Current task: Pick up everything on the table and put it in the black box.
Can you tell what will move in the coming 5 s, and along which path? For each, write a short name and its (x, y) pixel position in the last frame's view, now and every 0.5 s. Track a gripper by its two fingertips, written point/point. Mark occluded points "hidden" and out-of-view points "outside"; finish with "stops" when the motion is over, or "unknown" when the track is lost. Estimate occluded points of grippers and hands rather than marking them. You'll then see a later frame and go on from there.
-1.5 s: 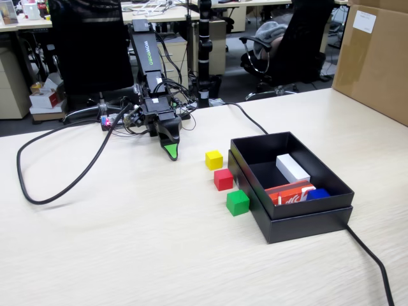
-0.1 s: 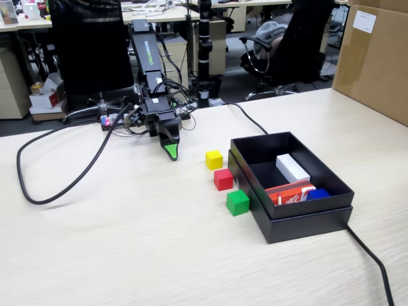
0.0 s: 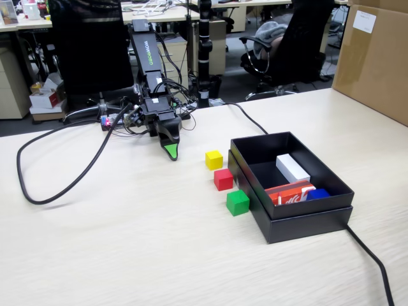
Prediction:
yellow cube: (214, 160) (214, 160) (214, 160) (214, 160) (214, 160) (214, 160) (214, 157) (212, 148) (210, 140) (243, 117) (263, 159)
black robot gripper: (175, 159)/(174, 143) (180, 149)/(183, 136) (186, 138)/(193, 130) (192, 132)/(201, 127) (199, 142)/(208, 143) (206, 153)/(214, 158) (209, 156)/(217, 164) (209, 149)/(216, 157) (208, 142)/(214, 149) (240, 119)/(253, 122) (259, 160)/(273, 161)

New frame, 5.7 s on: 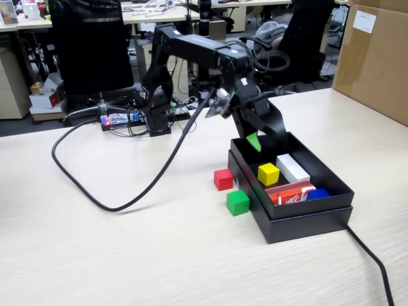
red cube: (223, 180) (223, 180) (223, 180) (223, 180) (222, 179) (219, 175) (237, 115) (266, 143) (261, 150) (256, 157) (251, 164)
black robot gripper: (259, 152)/(284, 148) (220, 143)/(239, 136) (206, 160)/(220, 165) (212, 170)/(228, 176) (217, 178)/(232, 185) (216, 177)/(222, 183) (231, 119)/(244, 121) (261, 145)/(275, 149) (254, 143)/(271, 143) (248, 141)/(266, 137) (242, 139)/(262, 131)

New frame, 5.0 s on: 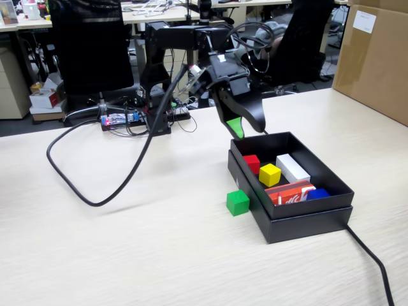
green cube: (238, 203) (238, 203) (238, 203) (237, 201) (233, 178) (243, 141) (263, 140) (263, 153) (265, 157) stops
black robot gripper: (242, 139)/(262, 131) (219, 168)/(237, 170) (227, 190)/(244, 196) (230, 201)/(243, 209) (228, 181)/(237, 188) (237, 145)/(247, 150) (256, 142)/(270, 147) (253, 149)/(271, 152) (213, 130)/(227, 121) (193, 134)/(202, 121) (182, 146)/(188, 130)

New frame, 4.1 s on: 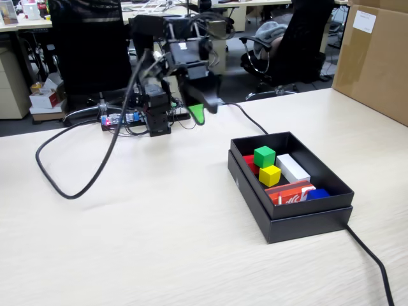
black robot gripper: (201, 124)/(214, 113) (191, 136)/(200, 123) (180, 148)/(186, 132) (170, 160)/(171, 142) stops

